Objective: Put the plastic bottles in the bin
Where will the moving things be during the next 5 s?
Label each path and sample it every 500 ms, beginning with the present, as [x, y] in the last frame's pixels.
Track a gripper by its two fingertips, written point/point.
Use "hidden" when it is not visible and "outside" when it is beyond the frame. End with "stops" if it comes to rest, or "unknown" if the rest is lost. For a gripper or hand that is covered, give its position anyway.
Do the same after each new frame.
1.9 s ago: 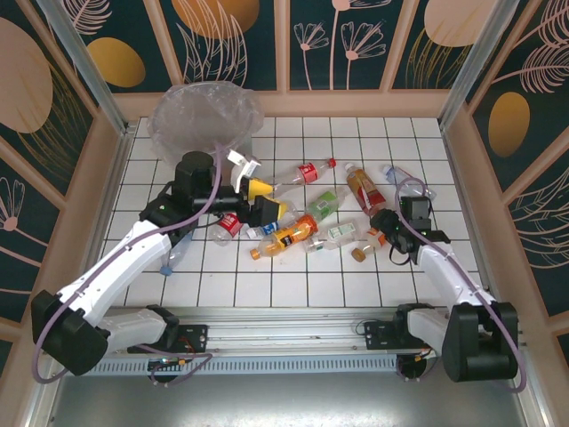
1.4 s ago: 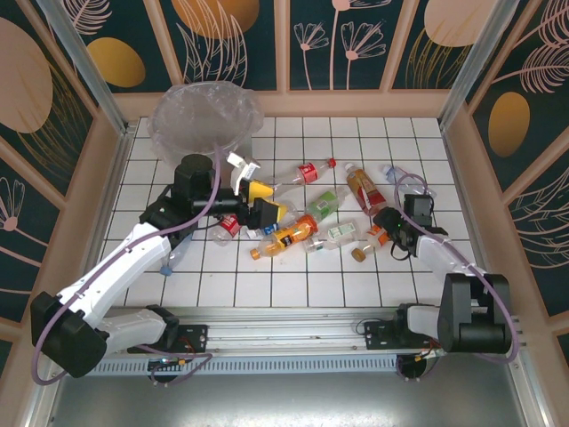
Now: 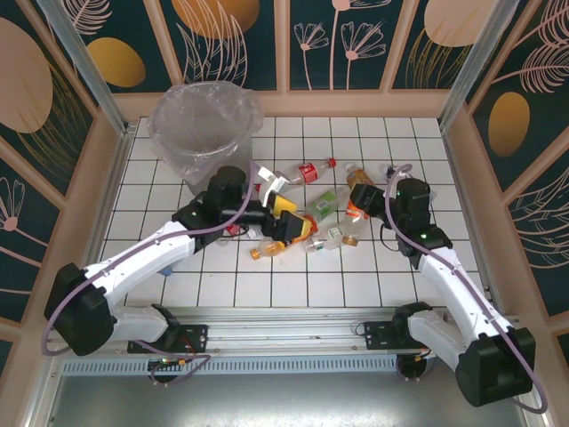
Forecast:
small clear bottle with orange label: [355, 219] [328, 207] [319, 203] [317, 203] [314, 198] [297, 176] [254, 131] [221, 115] [204, 116] [208, 129] hidden
robot's left gripper: [300, 208]/[312, 223] [314, 206]/[324, 217] [321, 203]/[328, 213] [324, 205]/[327, 211] [319, 204]/[324, 209] [298, 178]/[307, 181] [251, 133]/[266, 133] [205, 106]/[224, 106] [194, 119]/[213, 120] [199, 133]/[217, 135] [197, 146]/[217, 149]
robot's right gripper: [354, 187]/[369, 190] [326, 178]/[339, 176] [318, 175]/[328, 172] [316, 176]/[326, 173] [315, 179]/[334, 172] [330, 208]/[353, 182] [331, 230]/[352, 198] [331, 229]/[352, 197] [330, 226]/[352, 197] [330, 224]/[352, 196] [329, 211]/[354, 191]

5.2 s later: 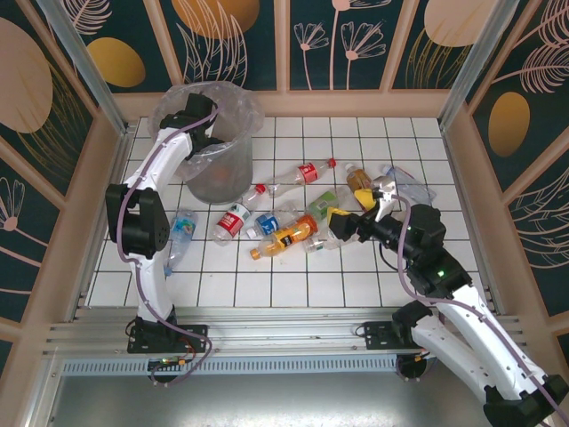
small clear bottle with orange label: hidden hidden hidden hidden [197, 166] [196, 166] [200, 157] [204, 147] stops
gray bin with clear plastic liner: [207, 141] [207, 141] [201, 149] [196, 156] [196, 156] [196, 156] [199, 146] [203, 137] stops
robot's left gripper: [194, 147]/[218, 150] [192, 138]/[219, 138] [181, 142]/[213, 139] [173, 138]/[206, 135] [156, 162]/[187, 148] [172, 183]/[198, 164] [189, 167]/[212, 150] [191, 154]/[217, 142] [194, 180]/[221, 176] [246, 205]/[269, 213] [259, 200]/[278, 212]
robot's right gripper: [329, 209]/[355, 191] [329, 209]/[354, 192] [328, 211]/[352, 193] [326, 212]/[350, 194] [326, 212]/[350, 194] [326, 212]/[350, 194] [326, 212]/[350, 194] [326, 213]/[349, 195] [324, 214]/[347, 195] [319, 226]/[337, 202] [318, 235]/[332, 207]

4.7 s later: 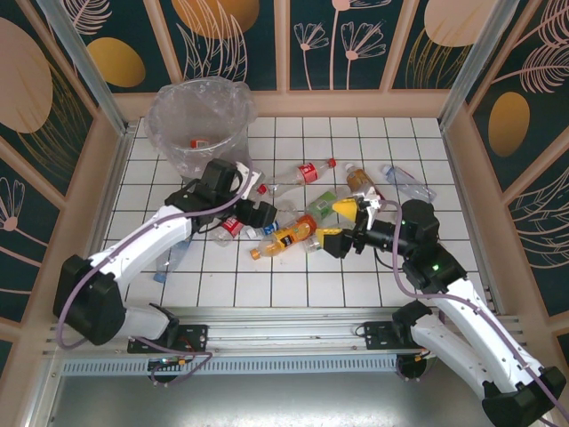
clear bottle with dark blue label and white cap: [273, 221] [273, 221] [275, 219] [274, 216] [277, 202] [273, 170] [247, 140] [222, 110] [209, 100] [213, 122] [217, 144]
robot's left gripper: [254, 198]/[277, 209] [261, 204]/[279, 215] [268, 209]/[283, 220] [268, 210]/[284, 221] [271, 204]/[284, 213] [284, 155]/[300, 163] [266, 107]/[284, 112] [199, 80]/[220, 80] [204, 101]/[223, 102] [213, 120]/[232, 122] [215, 127]/[236, 130]
robot's right gripper: [317, 232]/[333, 205] [317, 235]/[331, 207] [316, 234]/[331, 207] [316, 234]/[331, 206] [317, 232]/[332, 205] [325, 231]/[343, 201] [329, 229]/[348, 198] stops

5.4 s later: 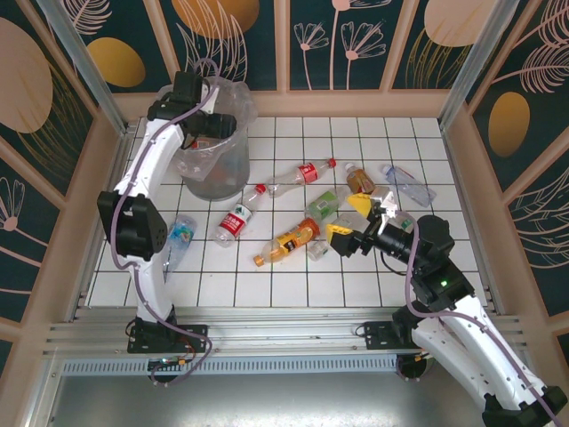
light blue bottle with blue cap: [175, 247] [175, 247] [175, 247] [175, 247] [175, 247] [179, 249] [187, 253] [187, 250] [183, 240] [183, 191] [190, 146]
robot's left gripper: [208, 120]/[232, 122] [180, 110]/[211, 110] [155, 162]/[187, 156] [165, 222]/[193, 211] [172, 232]/[200, 221] [169, 234]/[196, 223] [170, 243]/[196, 233] [174, 241]/[194, 233] [165, 227]/[185, 217] [157, 169]/[178, 158] [170, 108]/[191, 95]
robot's right gripper: [326, 225]/[347, 198] [326, 225]/[347, 198] [325, 224]/[345, 198] [325, 224]/[345, 198] [326, 226]/[346, 199] [326, 226]/[346, 199] [326, 226]/[346, 199] [326, 226]/[346, 199] [326, 239]/[340, 206] [330, 247]/[342, 210] [338, 237]/[357, 202]

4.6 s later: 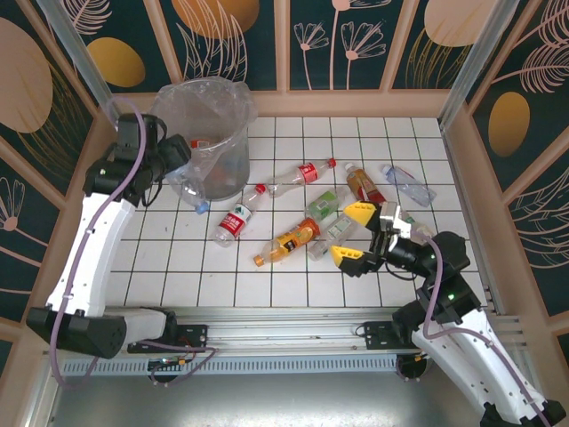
light blue bottle with blue cap: [183, 180] [192, 138] [200, 96] [203, 109] [210, 115] [215, 129] [213, 139] stops
robot's left gripper: [160, 154]/[181, 142] [172, 93]/[193, 80] [175, 68]/[197, 56] [188, 71]/[212, 69] [210, 92]/[232, 95] [220, 115]/[243, 119] [212, 110]/[240, 115] [197, 96]/[230, 99] [241, 135]/[272, 146] [295, 183]/[320, 200] [326, 215]/[345, 230]
robot's right gripper: [331, 246]/[344, 209] [339, 235]/[359, 200] [340, 230]/[362, 198] [340, 229]/[363, 197] [339, 229]/[362, 197] [339, 228]/[361, 196] [333, 227]/[355, 197] [334, 226]/[356, 197] [345, 214]/[373, 198] [366, 215]/[396, 212] [363, 226]/[392, 220]

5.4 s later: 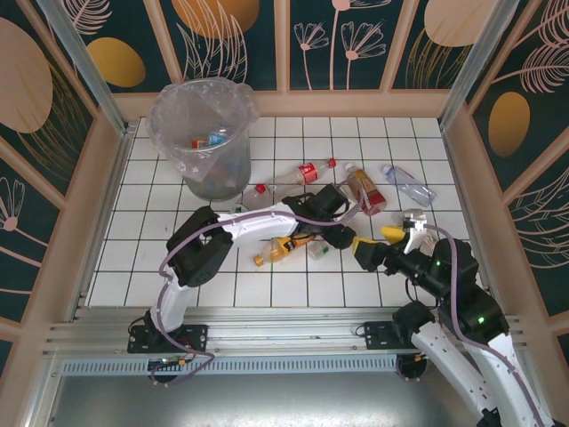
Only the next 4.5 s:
clear bottle with white label: [333, 235] [335, 232] [346, 215] [341, 180] [305, 145] [258, 117] [207, 98] [195, 110] [192, 124] [191, 135]
robot's left gripper: [336, 222]/[354, 236] [333, 225]/[349, 237] [349, 209]/[364, 219] [343, 173]/[361, 181] [304, 125]/[324, 130] [248, 100]/[271, 103] [195, 83]/[218, 84] [184, 94]/[205, 96] [184, 117]/[205, 119] [179, 121]/[206, 122]
robot's right gripper: [354, 239]/[380, 226] [352, 241]/[378, 227] [350, 240]/[374, 221] [351, 239]/[375, 213] [352, 239]/[377, 212] [352, 238]/[377, 211] [352, 238]/[377, 211] [352, 238]/[377, 212] [350, 225]/[376, 206] [348, 207]/[375, 198]

